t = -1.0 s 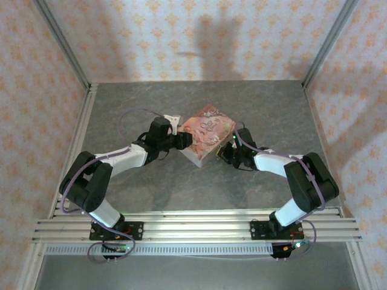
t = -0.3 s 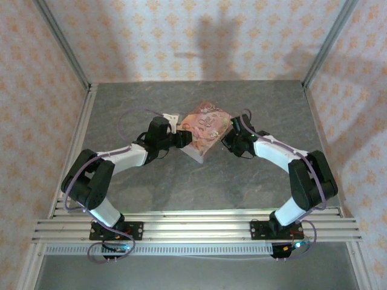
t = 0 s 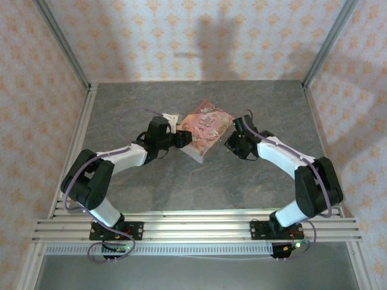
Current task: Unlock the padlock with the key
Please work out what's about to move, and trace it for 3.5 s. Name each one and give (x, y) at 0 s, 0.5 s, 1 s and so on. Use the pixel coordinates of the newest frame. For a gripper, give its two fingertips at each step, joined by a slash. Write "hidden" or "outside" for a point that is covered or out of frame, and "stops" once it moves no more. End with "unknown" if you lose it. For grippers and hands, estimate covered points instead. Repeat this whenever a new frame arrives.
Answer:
small blue padlock with key: (229, 148) hidden hidden (226, 176) stops
robot's left gripper: (186, 134)/(192, 135) (176, 131)/(183, 132) (155, 145)/(164, 145) (143, 149)/(158, 150) (122, 133)/(146, 133) (116, 143)/(138, 143) (114, 139)/(136, 137) (116, 134)/(138, 132)
robot's right gripper: (230, 146)/(231, 147) (220, 164)/(221, 164) (220, 178)/(224, 178) (223, 155)/(242, 158) (257, 135)/(281, 138) (267, 135)/(288, 142) (272, 132)/(292, 140) (268, 132)/(288, 140)

